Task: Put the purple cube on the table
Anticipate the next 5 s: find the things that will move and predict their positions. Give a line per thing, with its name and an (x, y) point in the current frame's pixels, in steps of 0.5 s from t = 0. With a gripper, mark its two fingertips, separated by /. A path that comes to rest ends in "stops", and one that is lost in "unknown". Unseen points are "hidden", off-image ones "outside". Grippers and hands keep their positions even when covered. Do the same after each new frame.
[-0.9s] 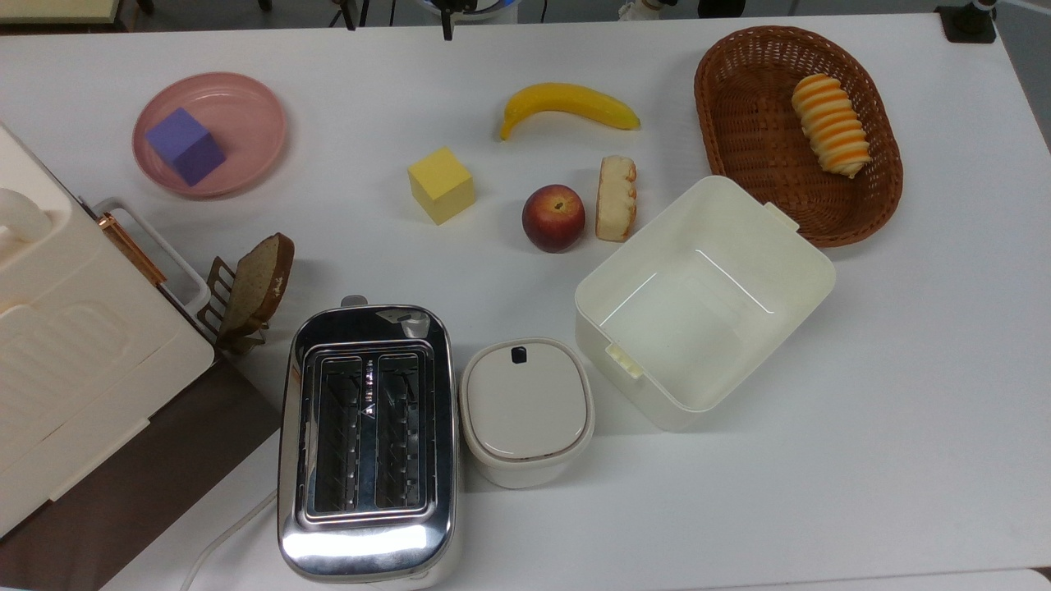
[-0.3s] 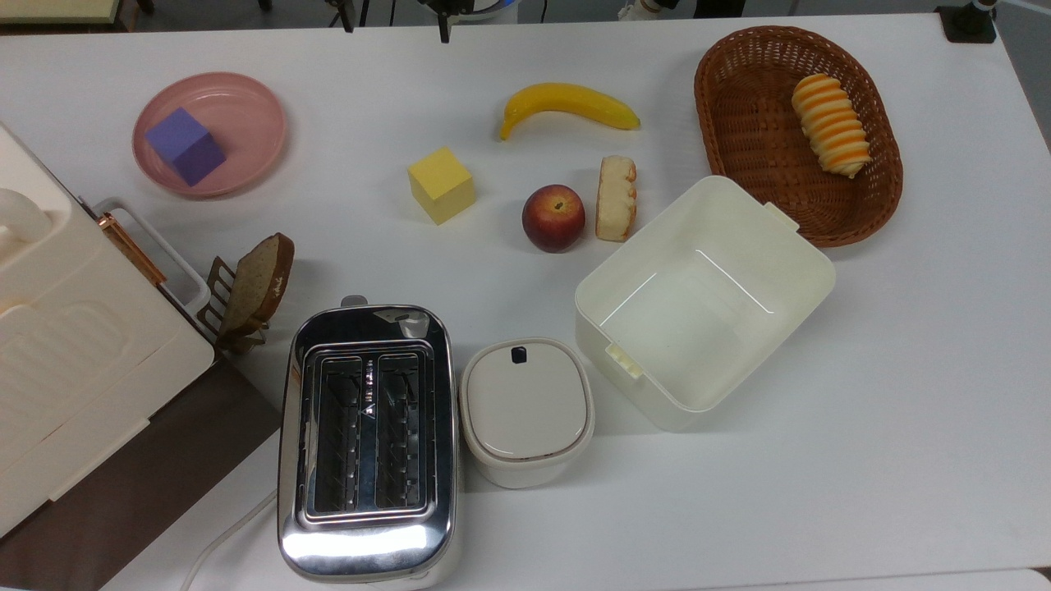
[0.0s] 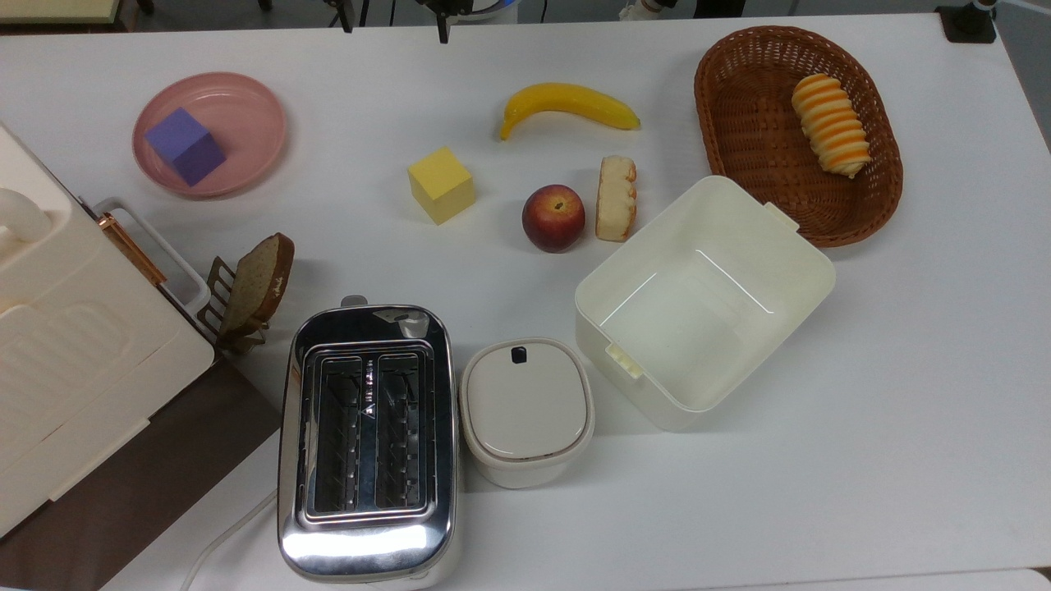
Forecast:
purple cube: (184, 146) (184, 146) (184, 146) (184, 146) (184, 146) (184, 147) (197, 150) (270, 152) (356, 190) (390, 232) (392, 233)
gripper: (352, 24)/(439, 32) (344, 24)/(431, 32) (272, 42)/(355, 46) (204, 83)/(278, 84) (125, 110)/(196, 91) (132, 137)/(196, 109) (158, 153)/(197, 135) (199, 121)/(240, 102) (331, 184)/(375, 172) (325, 206)/(398, 193) (338, 88)/(422, 92)

